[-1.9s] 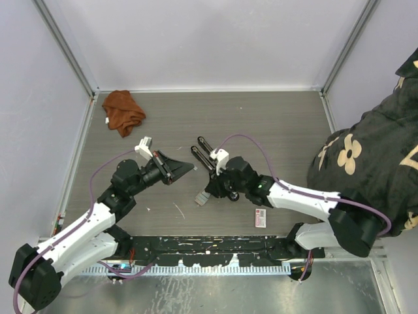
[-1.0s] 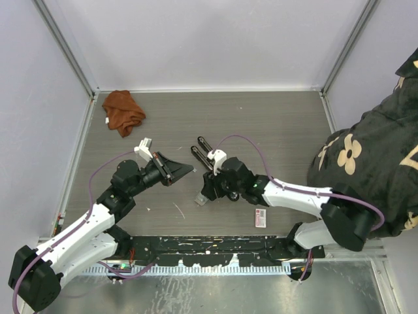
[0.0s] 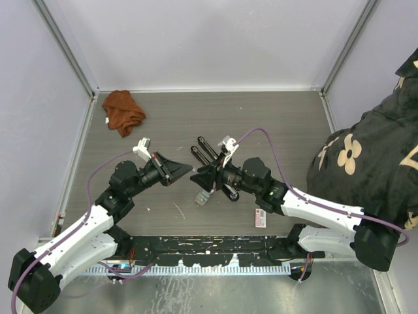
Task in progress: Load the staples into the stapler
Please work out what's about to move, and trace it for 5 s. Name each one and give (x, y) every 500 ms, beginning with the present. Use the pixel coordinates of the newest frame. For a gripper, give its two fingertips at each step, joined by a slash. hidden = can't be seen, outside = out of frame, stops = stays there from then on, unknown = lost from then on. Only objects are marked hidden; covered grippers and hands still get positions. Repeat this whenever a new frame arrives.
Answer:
robot's left gripper: (191, 167)/(191, 166) (191, 167)/(191, 166) (189, 170)/(192, 162) (172, 161)/(187, 156) (151, 158)/(171, 158) (147, 152)/(167, 151) stops
robot's right gripper: (191, 176)/(198, 169) (190, 171)/(194, 167) (193, 171)/(195, 168) (224, 161)/(227, 160) (231, 176)/(234, 174) (229, 173)/(232, 171) (230, 174)/(233, 172) (230, 172)/(233, 170) stops

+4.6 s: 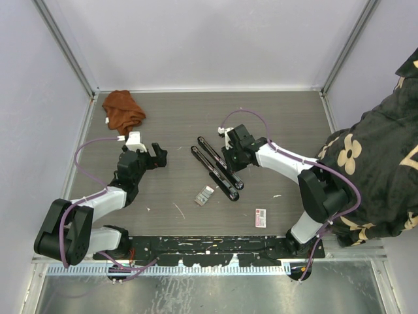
robot's right gripper: (229, 171)/(232, 169) (229, 170)/(232, 169) (230, 171)/(233, 170) (229, 170)/(232, 169) (228, 170)/(231, 168) (227, 169)/(230, 168) (227, 169)/(230, 168) (225, 170)/(232, 168) (225, 167)/(232, 164) stops

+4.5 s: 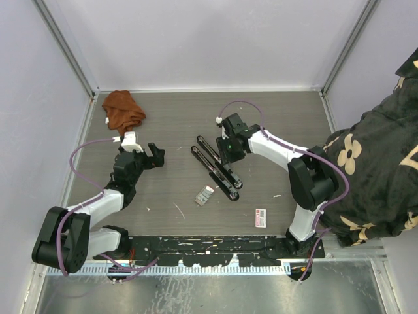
open black stapler: (219, 163) (220, 162) (221, 162) (223, 162) (226, 162) stops
robot's right gripper: (222, 164)/(230, 162) (224, 166)/(231, 164) (224, 167)/(228, 166) (227, 166)/(230, 166) (229, 166)/(233, 165) stops

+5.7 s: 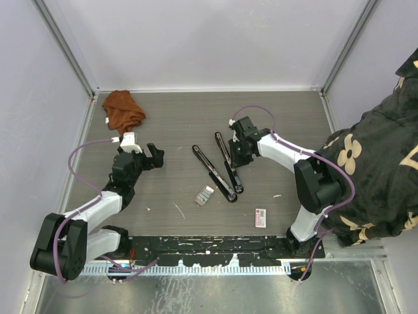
open black stapler: (229, 163) (228, 163) (226, 163) (219, 164) (214, 166) stops
robot's right gripper: (232, 167)/(235, 167) (232, 167)/(234, 167) (231, 168)/(232, 167) (222, 168)/(224, 168) (218, 170)/(225, 168) (214, 173)/(223, 172) (216, 173)/(220, 173) (216, 173)/(221, 172) (215, 173)/(220, 173) (215, 171)/(219, 171) (216, 169)/(219, 169)

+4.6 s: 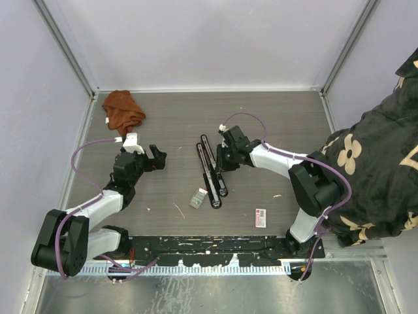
robot's left gripper: (145, 154)/(165, 153) (145, 154)/(165, 153) (145, 154)/(165, 153) (145, 154)/(165, 153) (145, 154)/(165, 153) (151, 155)/(168, 153) (178, 157)/(183, 152) (189, 167)/(192, 163) (192, 174)/(194, 171) (194, 174)/(196, 171) (196, 171)/(196, 169)
robot's right gripper: (216, 171)/(219, 171) (216, 169)/(219, 169) (216, 173)/(219, 172) (217, 174)/(221, 174) (217, 175)/(221, 175) (216, 173)/(219, 172) (202, 174)/(204, 172) (198, 176)/(200, 173) (196, 174)/(198, 171) stops

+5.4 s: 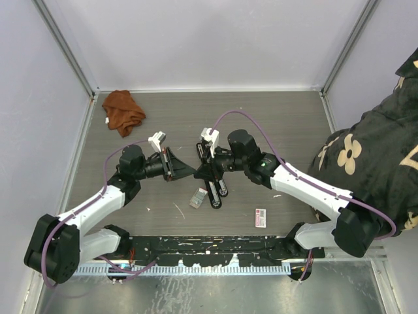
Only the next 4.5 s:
robot's left gripper: (195, 172)/(196, 171) (195, 171)/(195, 171) (192, 170)/(192, 169) (189, 169)/(189, 168) stops
robot's right gripper: (195, 175)/(197, 172) (194, 175)/(199, 166) (198, 173)/(204, 162) (195, 185)/(200, 171) (191, 179)/(196, 166) (191, 177)/(195, 168) stops

